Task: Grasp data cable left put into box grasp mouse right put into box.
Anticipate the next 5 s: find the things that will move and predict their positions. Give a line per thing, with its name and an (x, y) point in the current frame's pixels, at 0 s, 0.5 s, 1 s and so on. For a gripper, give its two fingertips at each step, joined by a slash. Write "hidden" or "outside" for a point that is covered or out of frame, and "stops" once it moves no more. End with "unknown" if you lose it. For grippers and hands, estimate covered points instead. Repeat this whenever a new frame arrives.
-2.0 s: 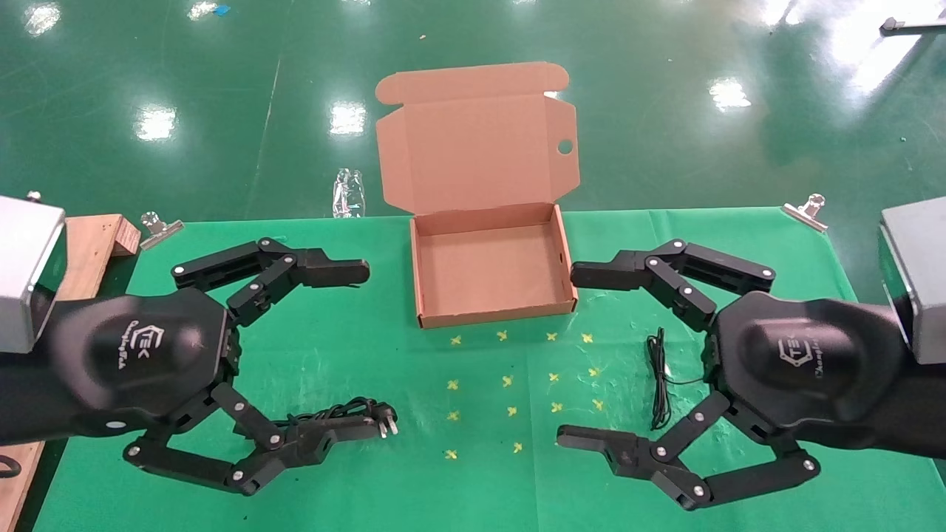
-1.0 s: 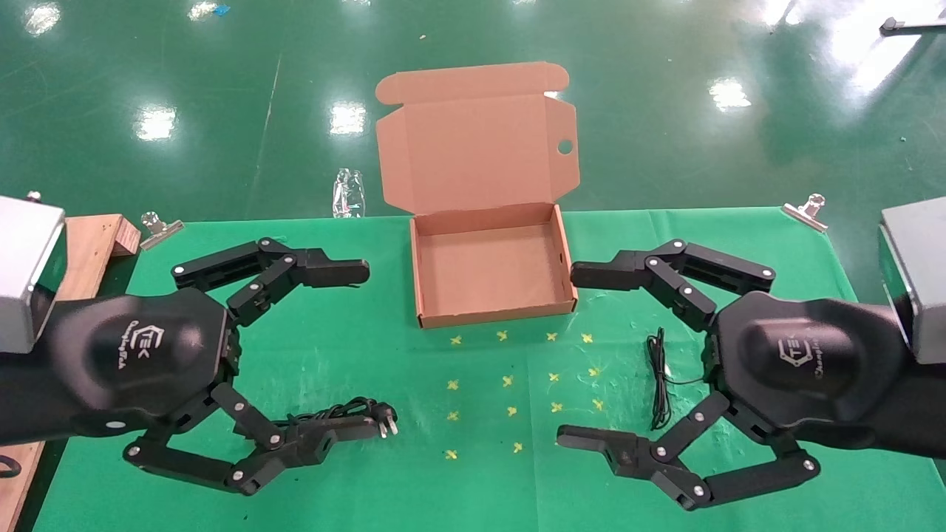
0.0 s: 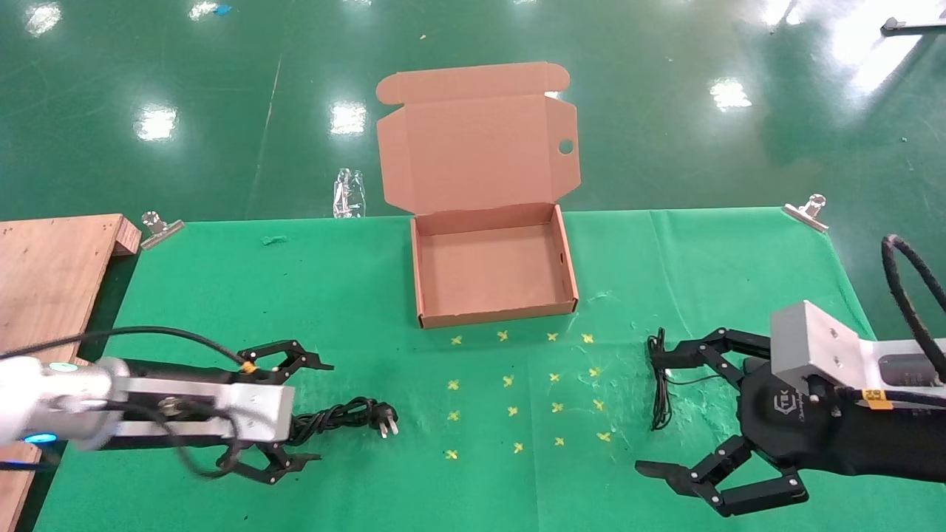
black bundled power cable: (325, 421) (325, 421) (325, 421) (325, 421) (325, 421) (325, 421) (325, 421) (325, 421) (325, 421) (327, 406) (330, 373)
black wired mouse: hidden hidden (780, 375) hidden hidden (780, 375) (780, 375) (780, 375) (774, 375) (767, 369) (770, 357)
robot's left gripper: (319, 456)/(331, 387) (330, 457)/(336, 396) (329, 452)/(335, 392) (329, 452)/(335, 392) (329, 452)/(335, 392) (329, 452)/(335, 392) (329, 452)/(335, 392) (330, 450)/(335, 394) (334, 441)/(337, 403) (337, 429)/(339, 414) (357, 386)/(357, 376)
robot's right gripper: (651, 451)/(660, 367) (664, 464)/(673, 381) (686, 483)/(687, 406) (708, 455)/(690, 386) (712, 408)/(685, 350) (681, 388)/(654, 336) (676, 380)/(648, 329) (674, 378)/(649, 332) (667, 371)/(651, 341) (660, 362)/(654, 351) (686, 307)/(684, 302)

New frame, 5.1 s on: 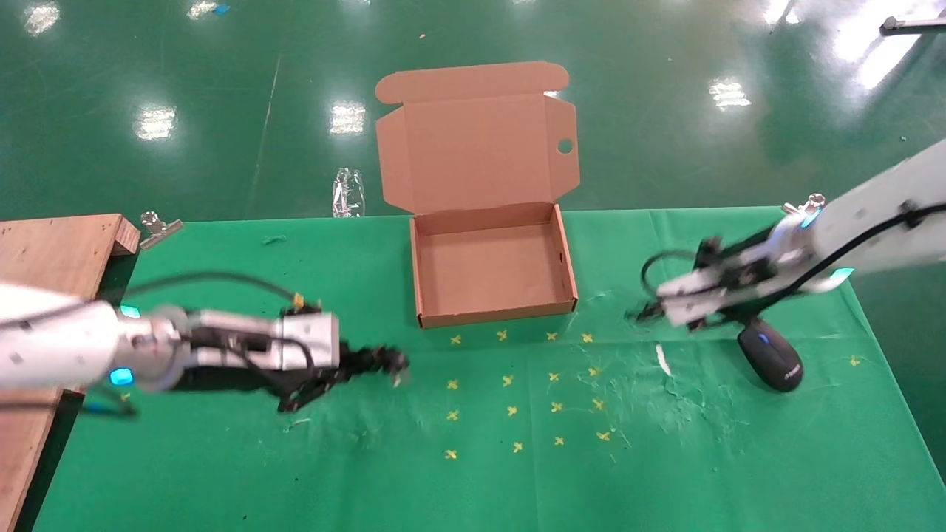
black bundled power cable: (331, 366) (541, 250) (506, 262) stops
black wired mouse: (770, 355) (717, 247) (776, 272) (704, 229) (638, 241) (565, 242) (492, 242) (470, 250) (483, 262) (496, 274) (495, 283)
robot's left gripper: (378, 362)/(378, 352) (513, 268)/(513, 258) (510, 266)/(510, 258) (489, 248)/(488, 231) (366, 191)/(347, 156) (357, 197)/(329, 149) stops
robot's right gripper: (698, 285)/(696, 280) (745, 217)/(743, 212) (768, 179)/(765, 173) (702, 153)/(700, 147) (554, 156)/(551, 150) (450, 160)/(446, 155) (448, 200)/(445, 195) (450, 196)/(446, 191) (453, 198)/(449, 193) (510, 233)/(507, 228) (526, 243)/(523, 235)

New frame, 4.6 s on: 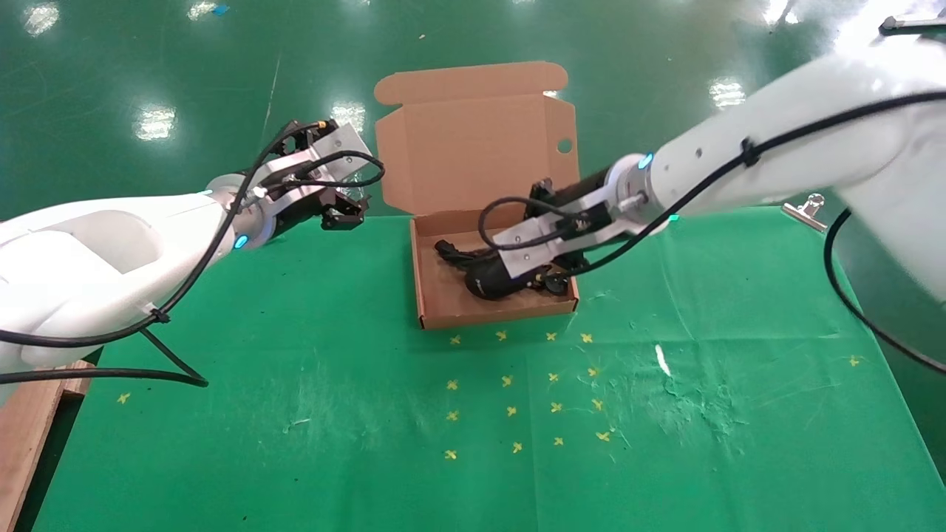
black wired mouse: (498, 276) (494, 285) (491, 294) stops
robot's left gripper: (357, 198)/(328, 147) (357, 199)/(328, 148) (357, 199)/(328, 148) (357, 199)/(328, 148) (353, 211)/(323, 162) (348, 288)/(318, 244) (374, 353)/(347, 305) (399, 387)/(380, 321) (369, 414)/(364, 299) (349, 424)/(349, 293) (357, 420)/(355, 295)
robot's right gripper: (519, 236)/(516, 231) (526, 243)/(521, 233) (518, 275)/(508, 247) (498, 334)/(495, 277) (496, 361)/(505, 285) (532, 378)/(547, 283) (590, 407)/(597, 286) stops

